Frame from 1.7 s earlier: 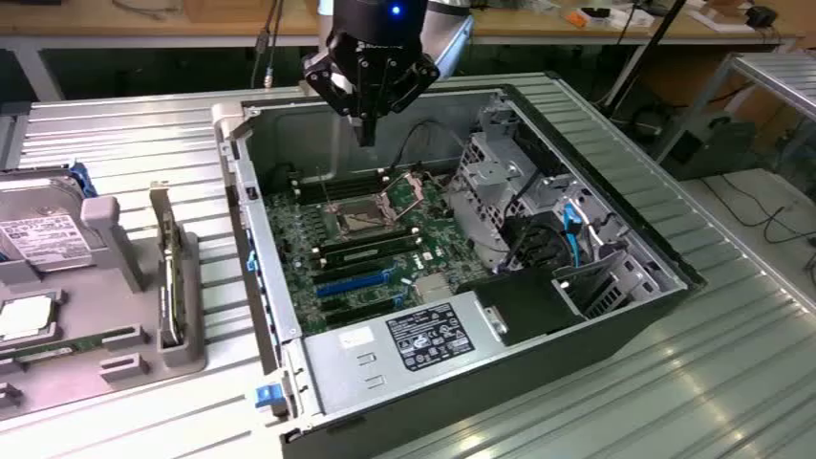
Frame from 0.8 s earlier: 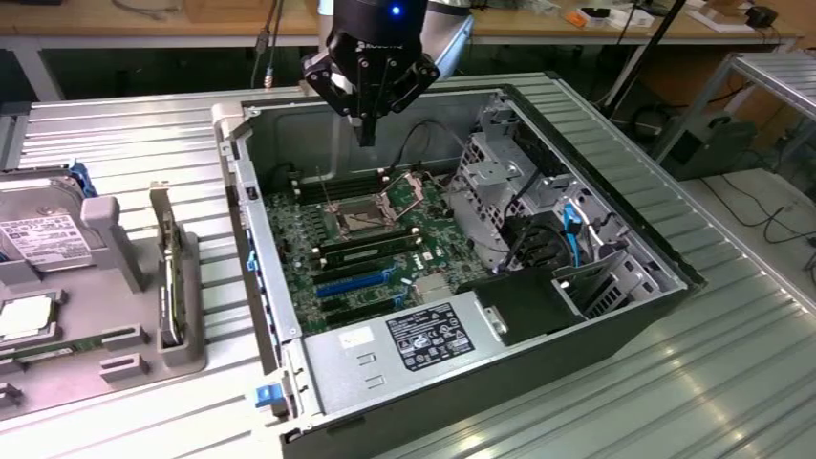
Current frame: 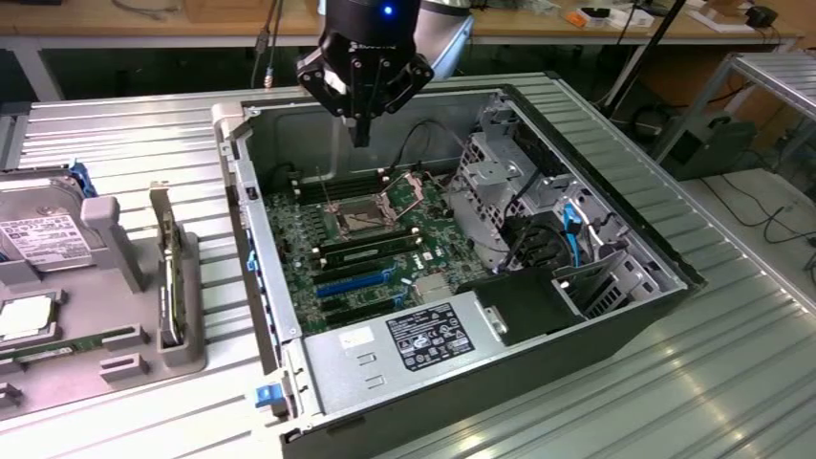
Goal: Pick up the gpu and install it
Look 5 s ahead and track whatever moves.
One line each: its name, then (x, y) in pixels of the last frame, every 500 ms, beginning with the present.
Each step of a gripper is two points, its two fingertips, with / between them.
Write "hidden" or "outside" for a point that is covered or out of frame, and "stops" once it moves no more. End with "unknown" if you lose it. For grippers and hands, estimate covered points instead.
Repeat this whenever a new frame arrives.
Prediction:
gripper: (359, 139)/(358, 139) (355, 140)/(354, 140) (355, 140)/(354, 140) (355, 140)/(354, 140) (352, 140)/(351, 140) (343, 141)/(343, 141) (338, 142)/(338, 142) (335, 142)/(334, 142) (331, 142)/(331, 142) stops

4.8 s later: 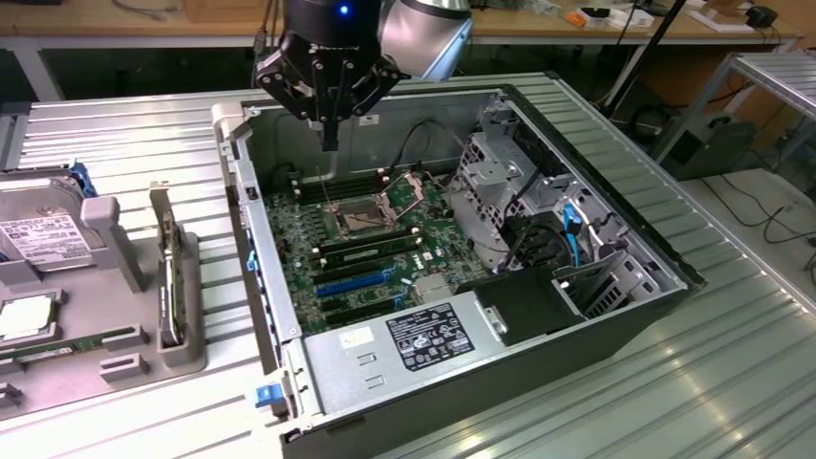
gripper: (328, 143)/(327, 143) (327, 143)/(327, 143) (324, 143)/(323, 143) (313, 145)/(312, 145) (305, 146)/(305, 146) (295, 147)/(294, 147) (281, 148)/(280, 148) (272, 150)/(271, 150) (265, 150)/(264, 150) (256, 151)/(256, 151) (250, 152)/(249, 152)

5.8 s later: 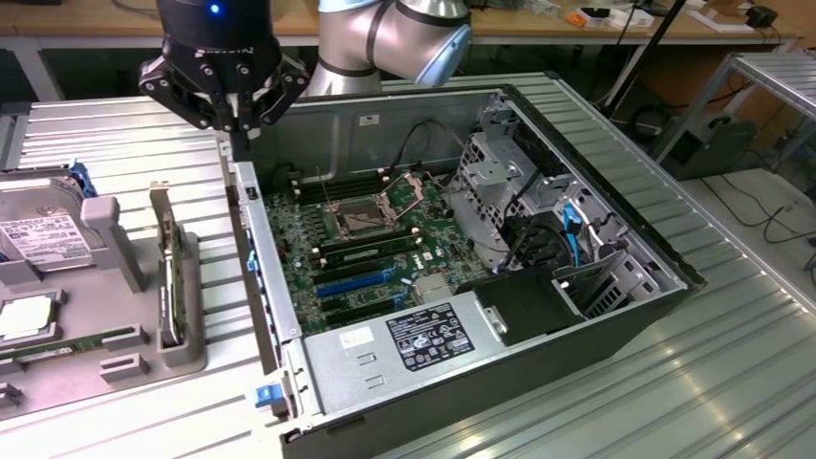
gripper: (241, 153)/(241, 153) (234, 154)/(233, 154) (226, 155)/(225, 155) (217, 156)/(216, 156) (210, 157)/(209, 157) (200, 158)/(200, 158) (191, 159)/(190, 159) (185, 160)/(185, 160) (176, 161)/(176, 161) (171, 162)/(170, 162) (164, 162)/(164, 162)

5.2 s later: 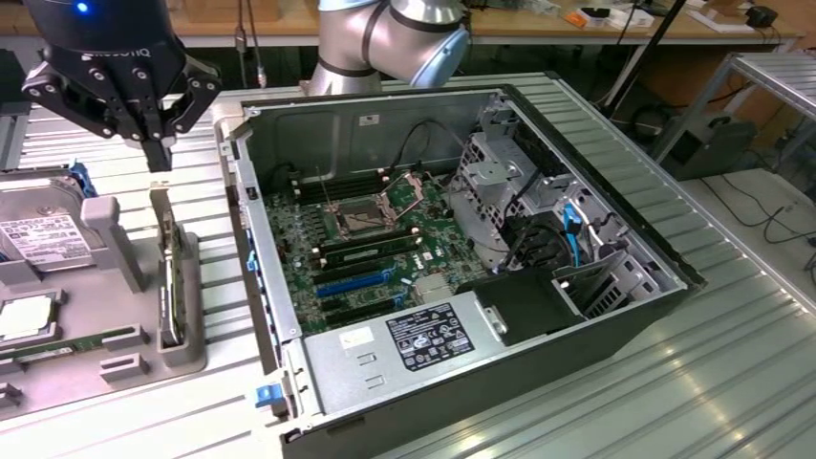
gripper: (161, 163)/(161, 163) (154, 164)/(153, 164) (143, 165)/(143, 165) (143, 165)/(142, 165) (143, 165)/(142, 165) (152, 164)/(133, 166) (163, 163)/(121, 166) (163, 163)/(121, 166) (163, 164)/(121, 167) (165, 168)/(123, 172) (166, 172)/(125, 175)

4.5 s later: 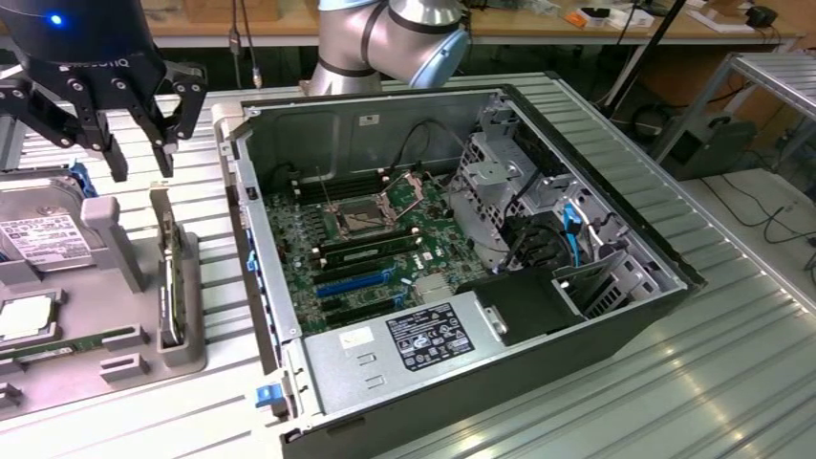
gripper: (165, 168)/(123, 172) (166, 172)/(125, 175) (167, 174)/(126, 178) (168, 177)/(127, 181) (169, 180)/(128, 184) (170, 184)/(129, 188) (170, 184)/(129, 188) (174, 183)/(124, 188) (175, 186)/(125, 191) stops

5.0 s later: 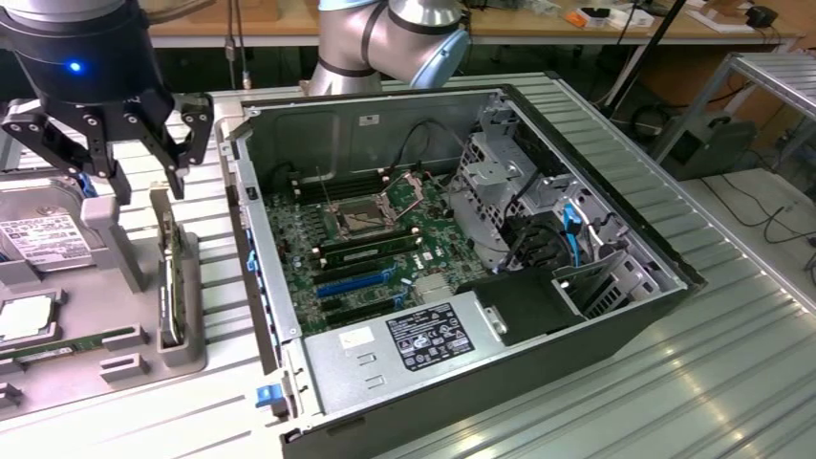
gripper: (176, 191)/(128, 196) (177, 193)/(129, 198) (178, 197)/(130, 202) (179, 205)/(131, 211) (179, 205)/(131, 211) (180, 208)/(131, 213) (180, 210)/(131, 216) (180, 213)/(131, 219) stops

